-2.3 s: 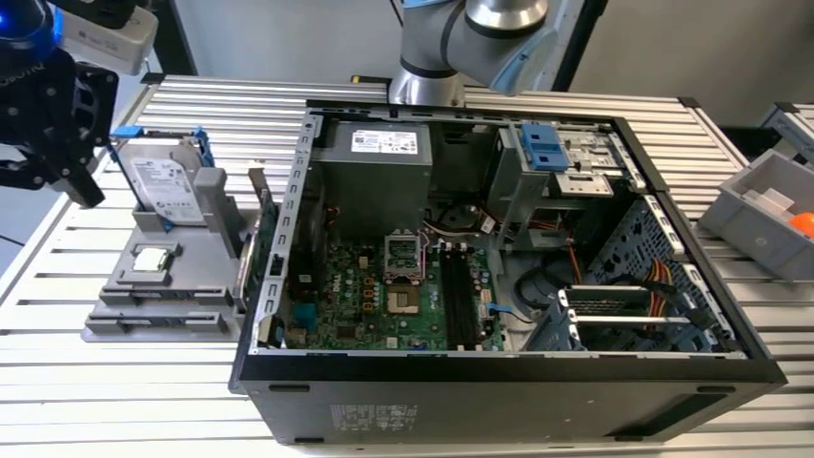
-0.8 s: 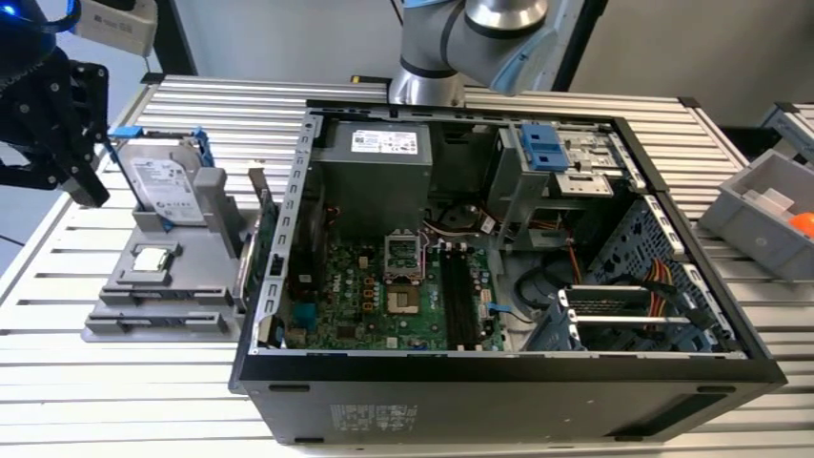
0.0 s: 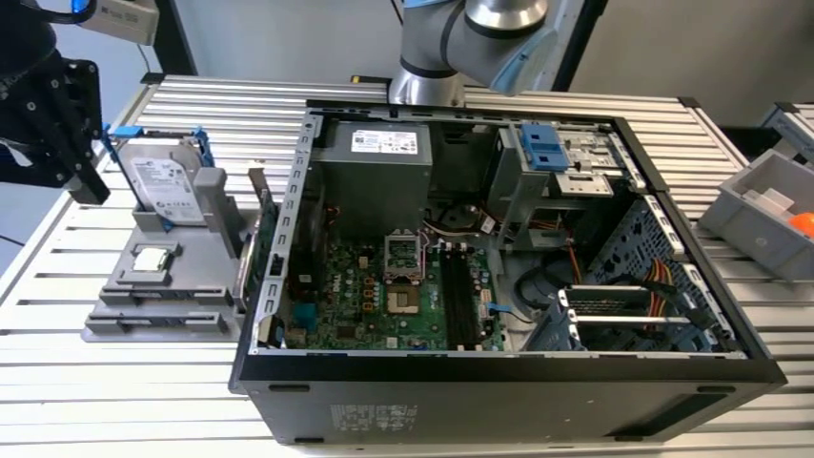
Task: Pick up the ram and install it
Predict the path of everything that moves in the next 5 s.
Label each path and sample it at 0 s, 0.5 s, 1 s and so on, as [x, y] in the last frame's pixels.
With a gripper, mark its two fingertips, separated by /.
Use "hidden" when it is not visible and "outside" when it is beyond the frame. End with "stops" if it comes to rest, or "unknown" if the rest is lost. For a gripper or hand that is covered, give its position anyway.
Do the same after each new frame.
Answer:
black robot gripper: [93, 202]/[102, 193] [92, 203]/[101, 193] [92, 203]/[101, 192] [91, 203]/[101, 192] [91, 203]/[101, 191] [89, 206]/[101, 188] [86, 209]/[101, 184] [84, 213]/[102, 181] [85, 215]/[103, 183] stops

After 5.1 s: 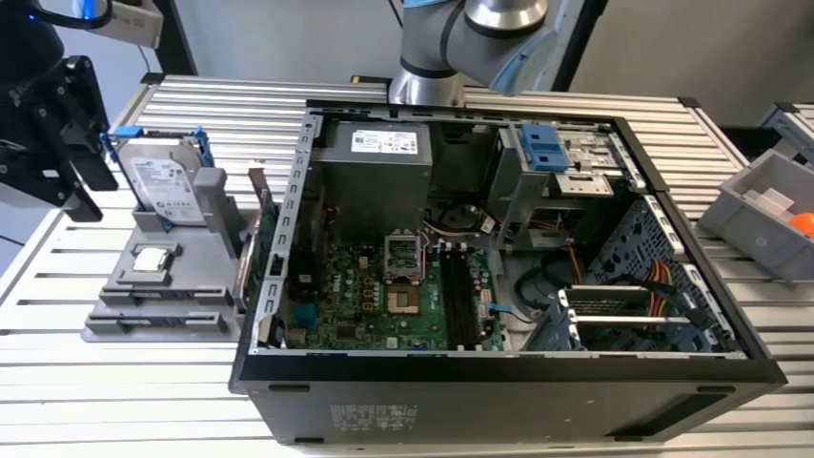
black robot gripper: [88, 219]/[106, 187] [90, 222]/[107, 190] [92, 225]/[109, 192] [94, 227]/[112, 195] [96, 229]/[114, 198] [98, 232]/[116, 201] [99, 235]/[117, 204] [101, 238]/[119, 207] [104, 240]/[120, 210] [106, 243]/[122, 212] [108, 246]/[124, 215]

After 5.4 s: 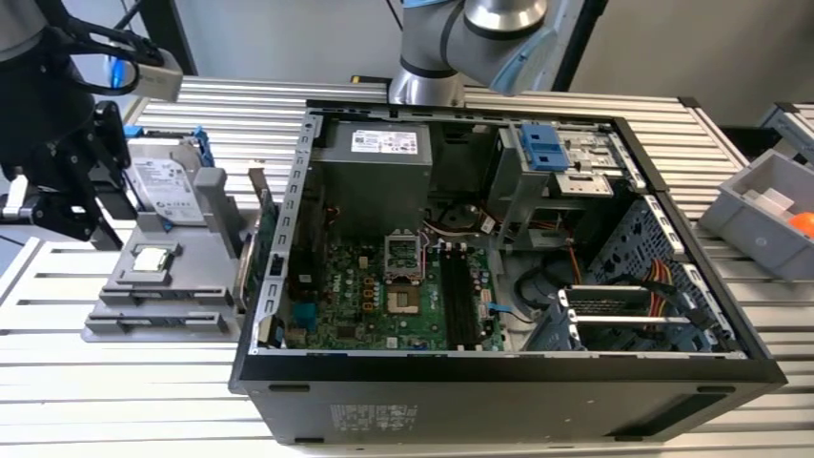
black robot gripper: [109, 248]/[126, 218] [111, 251]/[128, 220] [113, 254]/[129, 223] [115, 256]/[131, 226] [117, 259]/[132, 229] [119, 262]/[134, 231] [121, 265]/[136, 234] [122, 267]/[137, 236] [123, 270]/[137, 239] stops

